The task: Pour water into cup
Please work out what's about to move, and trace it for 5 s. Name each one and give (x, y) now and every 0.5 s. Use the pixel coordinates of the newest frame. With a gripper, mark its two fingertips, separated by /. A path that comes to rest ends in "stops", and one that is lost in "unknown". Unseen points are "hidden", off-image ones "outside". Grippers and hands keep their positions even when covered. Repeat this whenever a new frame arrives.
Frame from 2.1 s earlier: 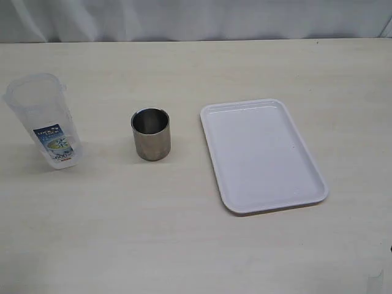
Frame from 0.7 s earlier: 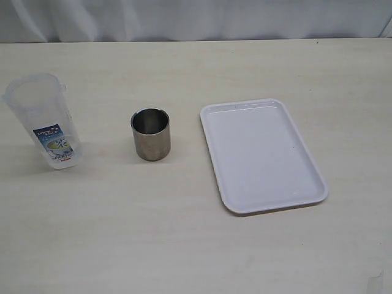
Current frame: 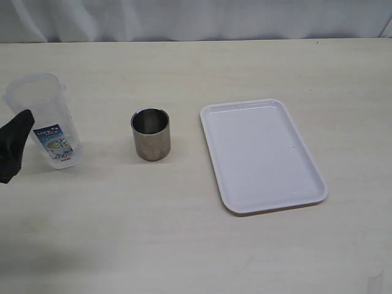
clear plastic bottle with blue label: (45, 120) (45, 120) (45, 120) (45, 120) (49, 120) (52, 120) (54, 120) (55, 121) (56, 121) stops
robot's left gripper: outside/(32, 113) outside/(56, 128) (20, 112)/(74, 127) (34, 106)/(84, 120) (37, 101)/(86, 115) (48, 103)/(84, 115) (49, 103)/(85, 115) (50, 103)/(86, 116) (53, 104)/(89, 117) stops
robot's right gripper: outside outside outside outside outside outside outside (268, 83)/(319, 45) (202, 134)/(217, 95) (162, 141)/(174, 104) (145, 146)/(157, 110)

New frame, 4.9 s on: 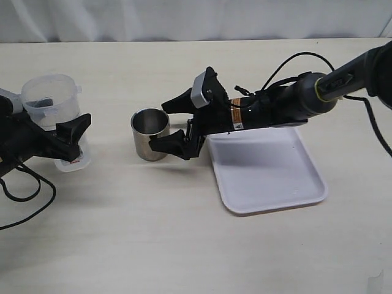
clear plastic bottle with blue label: (58, 122) (58, 122) (61, 123) (61, 123) (62, 123) (64, 121) (72, 110) (86, 88) (102, 75) (105, 72) (107, 71)
stainless steel cup: (151, 134) (151, 133) (151, 132) (151, 132) (148, 128) (145, 127) (143, 127) (141, 127) (140, 123) (140, 123) (140, 127)
robot's left gripper: (54, 104)/(89, 118) (54, 104)/(89, 118) (58, 105)/(92, 120) (59, 105)/(93, 120) (59, 105)/(93, 120) (59, 105)/(93, 120) (70, 86)/(102, 105) (86, 65)/(112, 92) (100, 56)/(120, 90) (110, 51)/(120, 91) (116, 46)/(121, 87)
robot's right gripper: (149, 144)/(161, 108) (136, 150)/(147, 116) (129, 145)/(143, 113) (129, 146)/(143, 113) (131, 144)/(147, 113) (125, 144)/(137, 121) (128, 152)/(137, 125) (124, 150)/(133, 124) (122, 145)/(131, 119) (122, 146)/(131, 120) (123, 152)/(130, 124)

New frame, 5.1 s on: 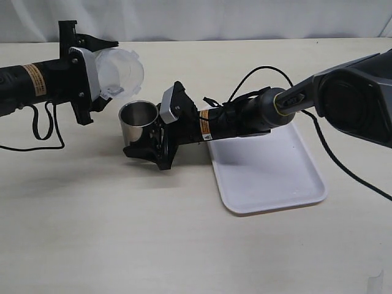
clear plastic bottle with blue label: (107, 71) (107, 70) (107, 69) (107, 69) (107, 69) (108, 68) (109, 66) (110, 63) (115, 55) (113, 51) (104, 44)
robot's left gripper: (117, 46)/(121, 87) (118, 46)/(120, 87) (117, 45)/(119, 85) (117, 45)/(119, 85) (118, 45)/(118, 85) (120, 45)/(117, 84) (123, 41)/(120, 80) (124, 40)/(119, 77) (133, 36)/(126, 71) (131, 32)/(122, 66) (131, 35)/(122, 68)
robot's right gripper: (123, 152)/(130, 124) (121, 152)/(127, 124) (122, 158)/(127, 129) (122, 158)/(127, 129) (122, 157)/(127, 128) (121, 156)/(126, 127) (122, 157)/(127, 128) (123, 159)/(127, 130) stops

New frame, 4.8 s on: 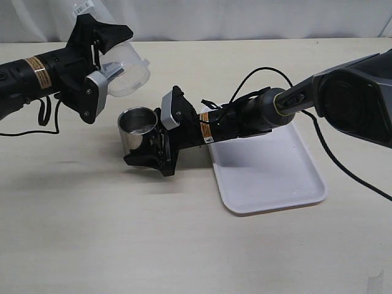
clear plastic bottle with blue label: (112, 49) (93, 38) (65, 24) (42, 16) (44, 19) (49, 27) (52, 34) (54, 38) stops
stainless steel cup: (138, 134) (139, 132) (139, 129) (139, 125) (139, 125) (139, 125) (139, 125) (140, 123) (144, 103) (164, 76) (207, 79)
robot's left gripper: (131, 33)/(122, 66) (131, 31)/(125, 66) outside/(97, 23) (41, 10)/(76, 16) (44, 20)/(77, 23) (45, 28)/(76, 31) (41, 33)/(82, 39) (41, 45)/(83, 49) (8, 48)/(56, 52) outside/(45, 44) outside/(45, 45)
robot's right gripper: (123, 160)/(127, 130) (123, 160)/(128, 130) (123, 157)/(128, 127) (121, 149)/(128, 120) (121, 149)/(128, 120) (121, 149)/(128, 120) (121, 149)/(128, 120) (121, 149)/(128, 120) (128, 131)/(136, 102) (138, 92)/(149, 63) (188, 89)/(201, 64)

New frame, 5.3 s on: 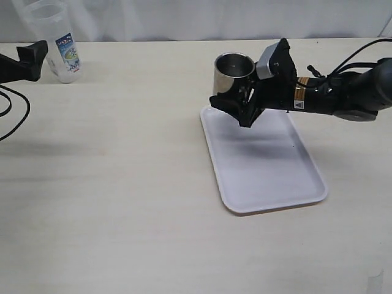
stainless steel cup: (233, 80) (249, 107) (252, 119) (251, 132) stops
robot's left gripper: outside/(45, 44) outside/(45, 44) outside/(45, 44) outside/(45, 44) outside/(45, 43) outside/(45, 43) outside/(45, 43) outside/(44, 41) outside/(4, 8) outside outside
robot's right gripper: (210, 100)/(225, 77) (225, 127)/(241, 104) (227, 137)/(243, 114) (226, 147)/(243, 124) (228, 145)/(245, 123) (227, 146)/(251, 118) (229, 133)/(254, 105) (237, 74)/(259, 54) outside outside outside

